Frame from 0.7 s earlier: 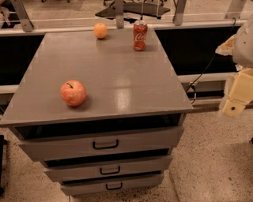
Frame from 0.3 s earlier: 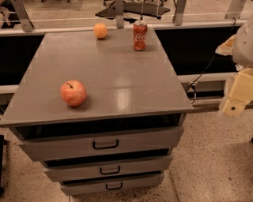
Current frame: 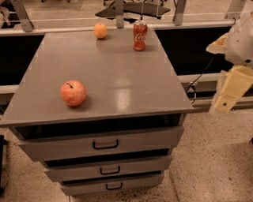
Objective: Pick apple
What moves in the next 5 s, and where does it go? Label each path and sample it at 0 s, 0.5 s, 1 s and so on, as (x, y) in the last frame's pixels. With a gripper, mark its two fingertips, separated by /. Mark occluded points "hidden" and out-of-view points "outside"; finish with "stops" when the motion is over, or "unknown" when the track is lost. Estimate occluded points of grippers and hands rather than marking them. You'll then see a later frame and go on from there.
red apple: (74, 93) (74, 93) (74, 93) (74, 93) (74, 93) (74, 93) (74, 93) (74, 93) (74, 93) (73, 93) (78, 88)
robot gripper: (215, 113)/(206, 49) (192, 110)/(180, 50) (180, 109)/(167, 51) (166, 110)/(156, 54) (127, 107)/(121, 57) (97, 101)/(98, 53) (78, 101)/(82, 58) (68, 105)/(72, 65) (67, 109)/(72, 71) (68, 110)/(72, 81) (73, 102)/(76, 79)

